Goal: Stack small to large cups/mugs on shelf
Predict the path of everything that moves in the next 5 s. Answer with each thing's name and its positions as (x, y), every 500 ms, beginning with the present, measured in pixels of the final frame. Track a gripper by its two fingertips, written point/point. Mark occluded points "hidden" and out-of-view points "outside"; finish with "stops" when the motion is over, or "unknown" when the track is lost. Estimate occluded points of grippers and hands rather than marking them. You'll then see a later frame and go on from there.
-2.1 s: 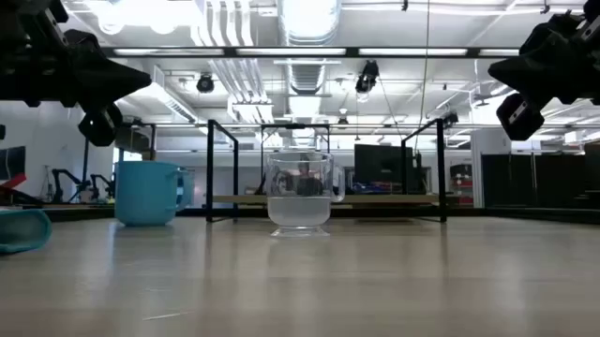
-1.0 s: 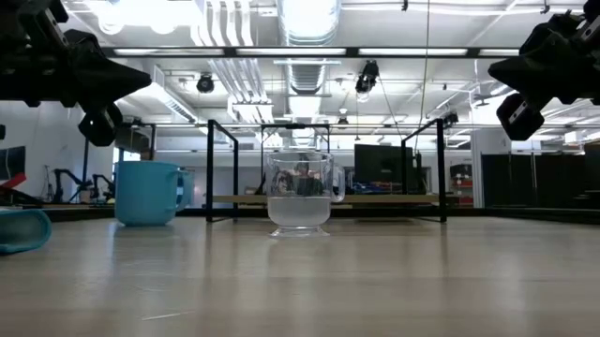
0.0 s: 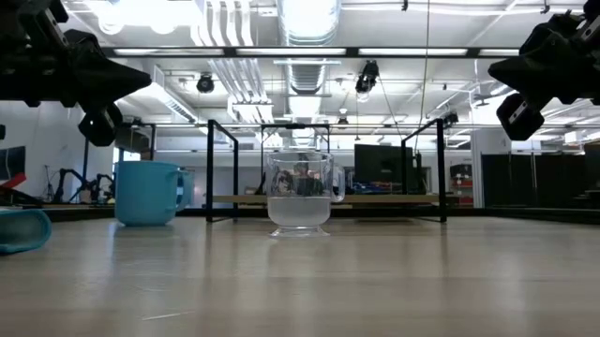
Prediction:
robot's left gripper: (143, 87)/(143, 86) (143, 87)/(143, 86) (143, 87)/(143, 86) (143, 87)/(143, 86) (144, 81)/(144, 80) (146, 68)/(146, 67) (164, 3)/(163, 2) outside outside outside outside
robot's right gripper: (489, 72)/(489, 72) (489, 72)/(489, 72) (489, 72)/(489, 72) (489, 72)/(489, 72) (489, 72)/(489, 72) (486, 45)/(486, 45) outside outside outside (384, 2)/(384, 3) (354, 51)/(354, 52)

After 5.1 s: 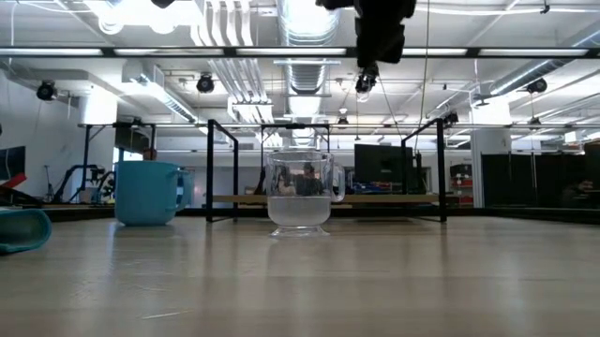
robot's left gripper: outside outside outside outside outside outside outside outside outside outside (234, 36)/(234, 36)
robot's right gripper: (362, 67)/(362, 67) (352, 83)/(352, 84) (325, 101)/(325, 102) (315, 112)/(315, 114) (308, 134)/(308, 136) (307, 144)/(306, 145) (306, 134)/(305, 140) (301, 156)/(300, 160) (283, 125)/(283, 129) (297, 138)/(297, 140) (325, 141)/(325, 142)

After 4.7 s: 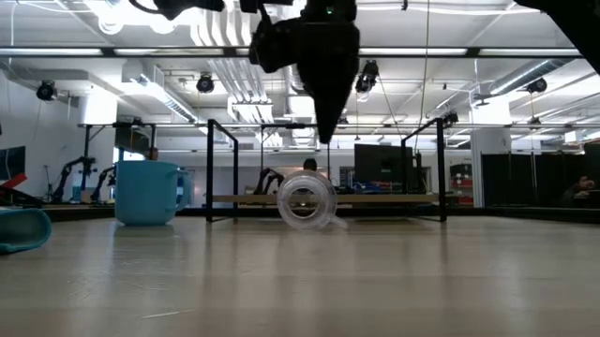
robot's left gripper: (221, 5)/(220, 5) (237, 44)/(237, 44) (225, 19)/(225, 19) outside outside outside outside outside outside stops
robot's right gripper: (325, 142)/(325, 143) (329, 145)/(330, 145) (319, 140)/(321, 137) (308, 147)/(315, 145) (297, 146)/(302, 144) (293, 138)/(298, 136) (302, 171)/(306, 166) (301, 169)/(306, 165) (303, 183)/(308, 180) (298, 173)/(303, 170) (299, 177)/(304, 174)

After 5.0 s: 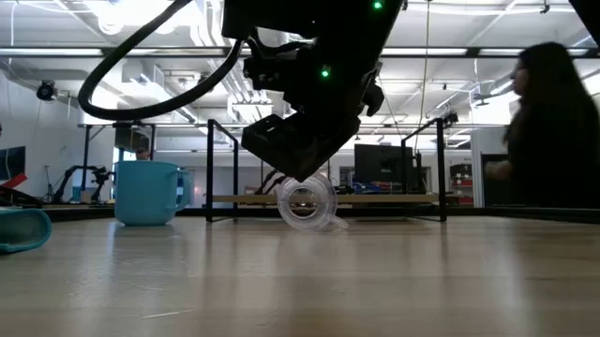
robot's left gripper: outside outside outside outside outside (223, 63)/(223, 63) (235, 73)/(235, 73) (221, 45)/(221, 45) outside outside outside
robot's right gripper: (299, 177)/(304, 174) (298, 176)/(303, 172) (294, 165)/(294, 165) (285, 129)/(286, 129) (296, 117)/(302, 116) (314, 22)/(319, 24) outside (292, 15)/(308, 22) (292, 12)/(308, 25) (266, 30)/(275, 49) (264, 87)/(268, 105)

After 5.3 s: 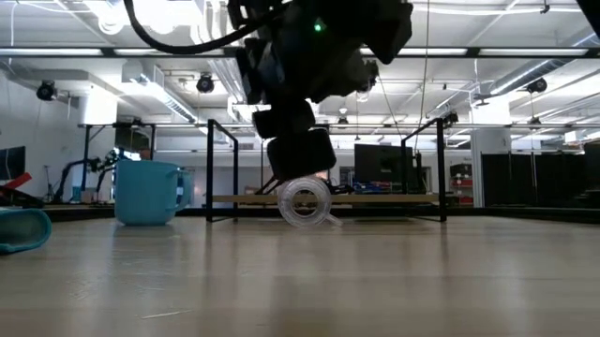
clear plastic mug: (306, 200) (306, 200) (306, 200) (306, 200) (306, 200) (306, 200) (306, 200) (306, 200) (306, 200) (309, 195) (313, 188)
robot's right gripper: (252, 103)/(257, 121) (256, 102)/(260, 117) (232, 77)/(236, 89) (202, 81)/(210, 92) (257, 100)/(264, 109) (277, 138)/(285, 145) (281, 152)/(289, 159) (282, 175)/(291, 181) (284, 177)/(293, 183) (290, 179)/(298, 185) (288, 174)/(288, 174)

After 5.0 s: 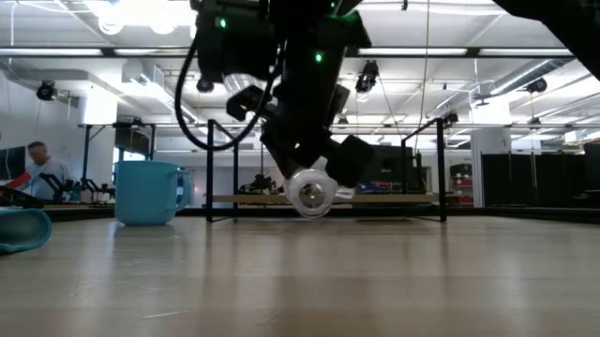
clear plastic mug: (313, 188) (315, 120) (337, 67) (349, 63) (361, 76) (378, 105) (390, 122) (405, 143) (390, 147) (397, 161) (396, 165)
robot's right gripper: (288, 174)/(288, 174) (285, 110)/(285, 110) (325, 46)/(325, 46) (352, 17)/(352, 17) (369, 54)/(369, 54) (387, 92)/(387, 92) (401, 111)/(401, 111) (419, 129)/(419, 129) (404, 135)/(404, 135) (411, 147)/(411, 147) (409, 150)/(409, 150)

